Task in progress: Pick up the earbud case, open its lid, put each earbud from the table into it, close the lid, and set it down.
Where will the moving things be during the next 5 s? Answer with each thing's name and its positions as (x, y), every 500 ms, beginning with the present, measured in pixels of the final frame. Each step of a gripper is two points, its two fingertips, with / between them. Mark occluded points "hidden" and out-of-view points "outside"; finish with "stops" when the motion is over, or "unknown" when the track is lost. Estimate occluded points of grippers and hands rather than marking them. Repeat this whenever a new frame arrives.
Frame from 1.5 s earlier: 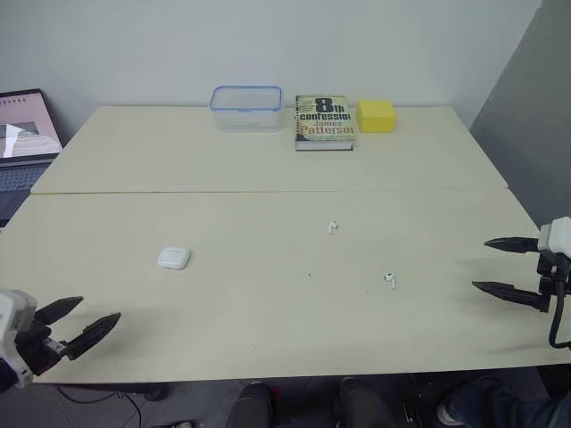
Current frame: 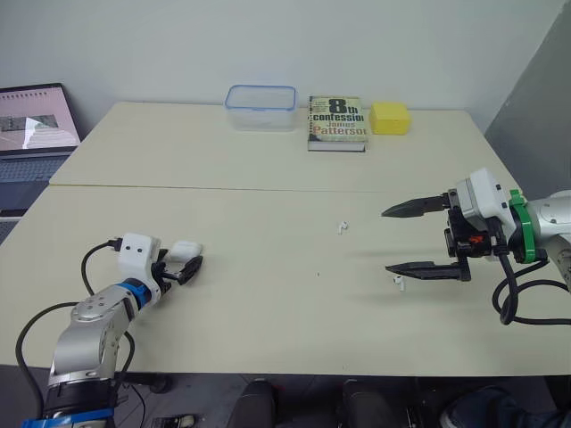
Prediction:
white earbud case: (185, 252) (235, 263) (285, 275) (317, 273) (324, 272) (325, 272) (335, 268) (343, 269) (338, 285) (332, 282) (329, 280)
left gripper: (171, 250)/(203, 257) (225, 256)/(248, 273) (279, 262)/(294, 289) (316, 258)/(317, 294) (324, 256)/(323, 294) (325, 255)/(326, 293) (309, 261)/(314, 299) (299, 265)/(308, 304) (324, 258)/(332, 302) (326, 264)/(332, 305) (323, 267)/(330, 298)
right gripper: (381, 215)/(385, 267) (382, 231)/(380, 276) (383, 247)/(375, 284) (329, 266)/(317, 287) (320, 276)/(311, 288) (322, 281)/(317, 287) (335, 273)/(330, 284) (347, 268)/(342, 283) (343, 276)/(340, 297) (339, 271)/(337, 294) (345, 258)/(347, 291)

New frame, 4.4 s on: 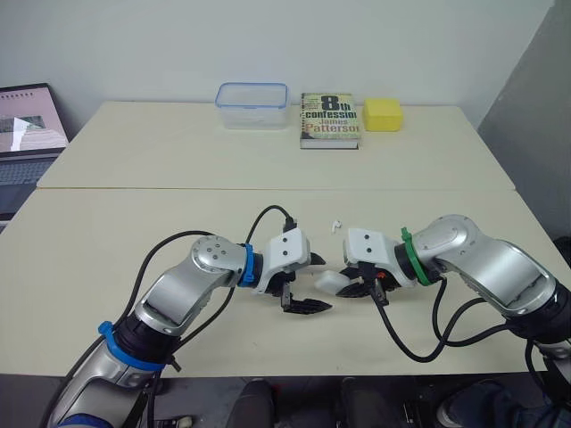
white earbud case: (333, 283) (330, 280) (327, 278) (325, 276) (326, 276) (328, 275) (312, 260) (278, 236) (262, 227) stops
left gripper: (327, 263)/(333, 307) (324, 266)/(331, 300) (321, 269)/(329, 293) (320, 272)/(328, 287) (320, 272)/(329, 288) (322, 273)/(331, 288) (307, 263)/(318, 275) (274, 241)/(288, 248) (259, 232)/(273, 238) stops
right gripper: (338, 274)/(335, 295) (344, 261)/(345, 291) (350, 248)/(355, 288) (352, 237)/(359, 284) (337, 231)/(342, 279) (328, 224)/(331, 272) (361, 217)/(356, 264) (416, 232)/(403, 278) (446, 252)/(431, 296) (423, 238)/(402, 275) (366, 218)/(339, 238)

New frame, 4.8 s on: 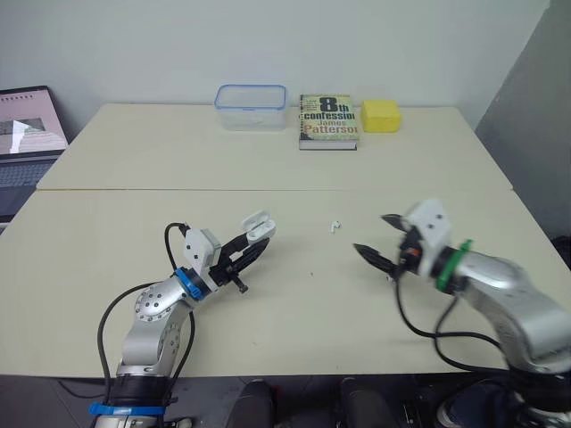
white earbud case: (259, 228) (260, 229) (261, 230) (264, 238) (266, 244) (266, 247) (267, 250) (267, 252) (267, 251) (268, 251) (279, 237)
white earbud: (336, 226) hidden hidden hidden (392, 294) (409, 304) (425, 313) (431, 314) (421, 302) (410, 289) (333, 241)
left gripper: (255, 233)/(269, 238) (257, 234)/(272, 240) (258, 235)/(272, 241) (261, 243)/(275, 249) (262, 248)/(277, 255) (262, 252)/(277, 258) (262, 256)/(277, 262) (262, 257)/(277, 264) (263, 257)/(277, 263) (263, 256)/(278, 262) (276, 243)/(290, 250)
right gripper: (381, 216)/(352, 244) (344, 220)/(319, 227) (335, 223)/(325, 226) (361, 262)/(358, 271) (383, 285)/(386, 301) (401, 283)/(407, 309) (418, 281)/(429, 317) (425, 280)/(436, 317) (415, 280)/(423, 306) (406, 279)/(410, 295) (327, 235)/(326, 247)

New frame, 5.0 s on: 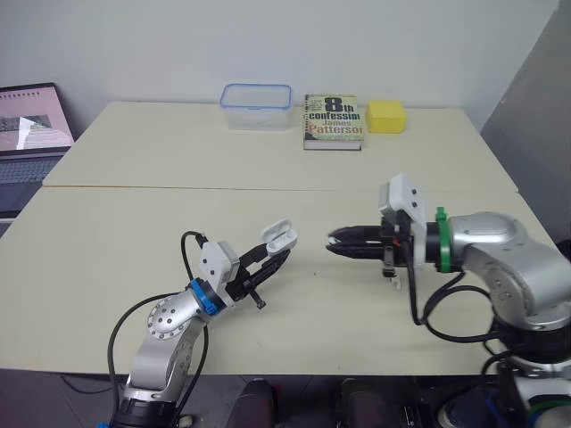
white earbud case: (279, 237) (280, 223) (278, 217) (279, 217) (280, 217) (281, 218) stops
white earbud: (333, 241) (276, 208) (266, 211) (273, 214) (277, 219) (278, 223) (278, 225) stops
left gripper: (276, 243)/(290, 250) (279, 228)/(294, 235) (275, 224)/(290, 232) (275, 223)/(291, 231) (277, 223)/(291, 231) stops
right gripper: (327, 235)/(326, 247) (276, 200)/(269, 210) (264, 205)/(257, 214) (273, 206)/(266, 215) (278, 210)/(269, 220) (322, 228)/(306, 244) (392, 257)/(368, 280) (445, 279)/(414, 306) (428, 276)/(399, 296) (411, 273)/(383, 285) (406, 278)/(383, 285)

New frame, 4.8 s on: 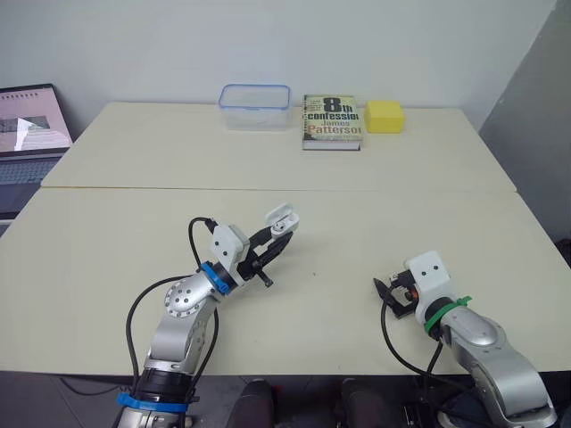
white earbud case: (282, 220) (282, 224) (282, 227) (282, 229) (281, 228) (283, 230) (285, 231) (286, 233) (292, 226) (295, 222) (294, 222)
white earbud: (278, 226) (278, 230) (278, 233) (278, 235) (277, 235) (280, 236) (282, 237) (284, 239) (289, 232) (292, 228) (292, 228)
white earbud: (395, 281) (415, 293) (435, 306) (448, 315) (450, 320) (445, 318) (441, 316) (436, 314) (353, 245) (302, 208) (301, 215)
left gripper: (278, 226)/(294, 232) (278, 229)/(294, 235) (278, 232)/(294, 238) (278, 234)/(293, 240) (277, 234)/(293, 239) (279, 235)/(294, 240) (281, 237)/(296, 242) (283, 238)/(298, 243) (288, 231)/(304, 237) (292, 227)/(307, 234) (292, 228)/(307, 234)
right gripper: (401, 272)/(374, 278) (413, 286)/(398, 295) (426, 301)/(422, 311) (431, 306)/(436, 324) (426, 298)/(435, 331) (427, 301)/(434, 327) (429, 305)/(432, 324) (430, 309)/(431, 320) (349, 238)/(345, 249) (300, 199)/(294, 210) (301, 206)/(294, 218)

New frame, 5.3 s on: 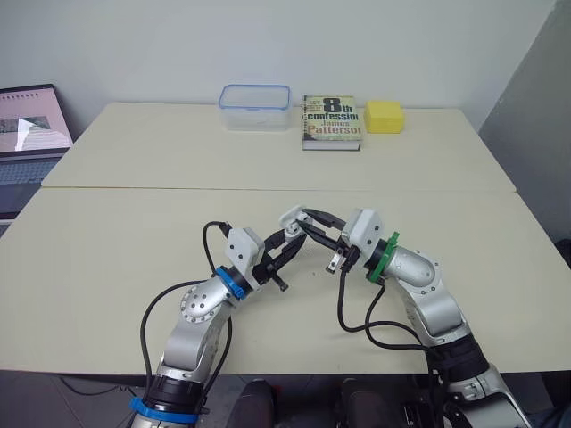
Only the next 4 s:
white earbud case: (294, 222) (294, 224) (314, 238) (341, 273) (343, 280) (340, 283) (320, 269) (307, 271) (302, 271)
white earbud: (292, 228) (291, 230) (309, 242) (332, 274) (334, 281) hidden hidden hidden hidden
white earbud: (302, 218) (302, 223) (322, 238) (349, 276) (351, 284) hidden hidden hidden hidden
left gripper: (292, 228)/(307, 234) (290, 229)/(305, 235) (308, 243)/(323, 253) (330, 272)/(343, 292) (333, 280)/(344, 300) (332, 279)/(344, 294) (317, 268)/(325, 278) (292, 270)/(301, 285) (231, 264)/(243, 295)
right gripper: (302, 210)/(295, 220) (307, 206)/(295, 225) (371, 194)/(354, 219) (377, 217)/(377, 220) (352, 260)/(353, 264) (353, 272)/(353, 276) (363, 260)/(363, 264) (364, 265)/(365, 273) (373, 260)/(374, 290)

